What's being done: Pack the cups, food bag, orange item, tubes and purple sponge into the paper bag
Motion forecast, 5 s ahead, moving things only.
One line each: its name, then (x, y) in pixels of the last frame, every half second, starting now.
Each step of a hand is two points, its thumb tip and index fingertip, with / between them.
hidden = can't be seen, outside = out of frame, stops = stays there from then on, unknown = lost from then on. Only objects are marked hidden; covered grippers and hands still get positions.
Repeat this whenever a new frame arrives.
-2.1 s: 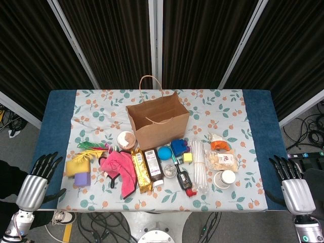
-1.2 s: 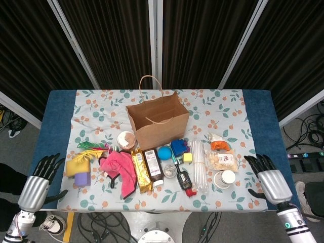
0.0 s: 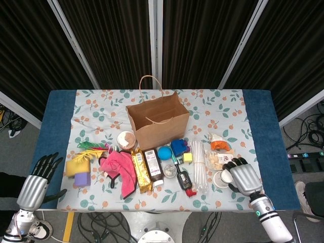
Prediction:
stack of white paper cups: (224, 178) (228, 166) (208, 111) (168, 98) (163, 115) (165, 121) stops
right robot hand: (228, 184)/(223, 168) (234, 174)/(229, 156) (216, 124)/(215, 103) (175, 109)/(172, 88) (173, 117)/(167, 88) (204, 135)/(201, 100) (230, 156)/(232, 125) (236, 172)/(242, 147) (229, 171)/(234, 147) (224, 170)/(228, 148) (225, 167)/(228, 154)

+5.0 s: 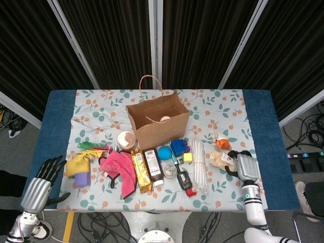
clear food bag with white label: (223, 159) (228, 139) (192, 104) (162, 107) (162, 108) (163, 106) (158, 108) (158, 112) (164, 116) stops
right robot hand: (225, 167)/(228, 154) (234, 148)/(236, 135) (200, 113)/(198, 100) (167, 106)/(163, 92) (167, 107)/(163, 93) (173, 106)/(170, 92) (169, 112)/(164, 97) (174, 114)/(170, 96) (191, 112)/(188, 91) (226, 136)/(227, 107) (227, 149)/(227, 123)

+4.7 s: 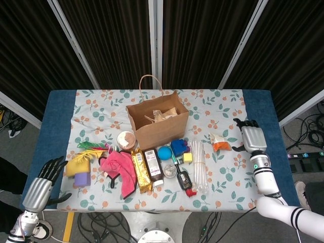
orange and white packet: (220, 143) (219, 142) (217, 140) (211, 116) (191, 98) (163, 103) (165, 105) hidden hidden hidden hidden
right robot hand: (232, 147)/(233, 119) (223, 150)/(222, 126) (217, 150)/(216, 130) (213, 130)/(212, 107) (194, 114)/(193, 87) (166, 118)/(165, 92) (165, 120)/(165, 93) (160, 116)/(166, 79) (189, 110)/(196, 72) (208, 152)/(195, 133) (199, 165)/(188, 156)

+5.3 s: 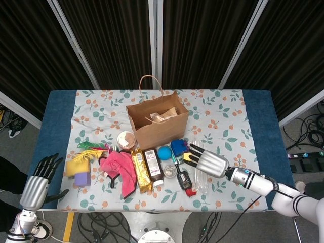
bundle of clear plastic tubes: (199, 166) (199, 166) (199, 166) (199, 165) (194, 153) (178, 121) (144, 116) (156, 111) (159, 113) (159, 115) (160, 115)
right robot hand: (195, 169)/(183, 160) (196, 170)/(184, 162) (198, 171)/(186, 165) (199, 170)/(189, 165) (198, 162)/(186, 152) (188, 136)/(173, 117) (156, 129)/(147, 102) (155, 118)/(158, 98) (156, 116)/(162, 92) (180, 123)/(187, 90) (225, 143)/(228, 110)

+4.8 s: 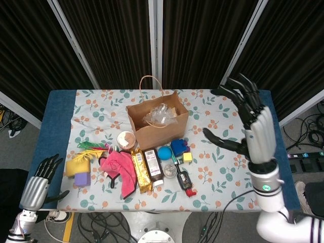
purple sponge block: (83, 179) (83, 179) (83, 179) (83, 179) (83, 179) (83, 179) (83, 179) (82, 181) (80, 178) (62, 144) (91, 96)
left robot hand: (69, 191)/(63, 158) (69, 191)/(65, 159) (65, 193)/(64, 160) (71, 193)/(77, 165) (75, 193)/(84, 168) (77, 192)/(85, 170) (80, 189)/(86, 170) (80, 188)/(84, 173) (78, 186)/(82, 170) (62, 154)/(63, 137) (91, 107)/(88, 88)
right robot hand: (204, 129)/(211, 91) (257, 163)/(254, 138) (260, 175)/(254, 144) (261, 177)/(256, 144) (263, 178)/(259, 143) (265, 177)/(261, 143) (266, 177)/(262, 142) (266, 177)/(263, 142) (268, 174)/(267, 139) (273, 170)/(277, 133) (280, 168)/(291, 131)

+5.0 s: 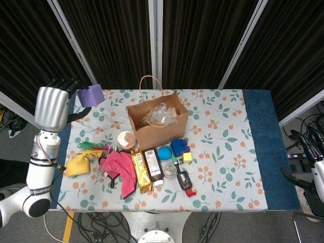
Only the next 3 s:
purple sponge block: (91, 96) (128, 94) (155, 94) (168, 100) (173, 107) stops
left robot hand: (91, 107)/(88, 88) (127, 105)/(127, 84) (154, 104)/(154, 84) (162, 105)/(162, 79) (144, 98)/(142, 62) (96, 115)/(94, 82) (64, 152)/(66, 124)
right robot hand: (280, 168)/(291, 131) (282, 167)/(293, 131) (283, 166)/(296, 130) (284, 165)/(297, 128) (284, 165)/(296, 128) (281, 171)/(291, 135) (278, 177)/(285, 142)

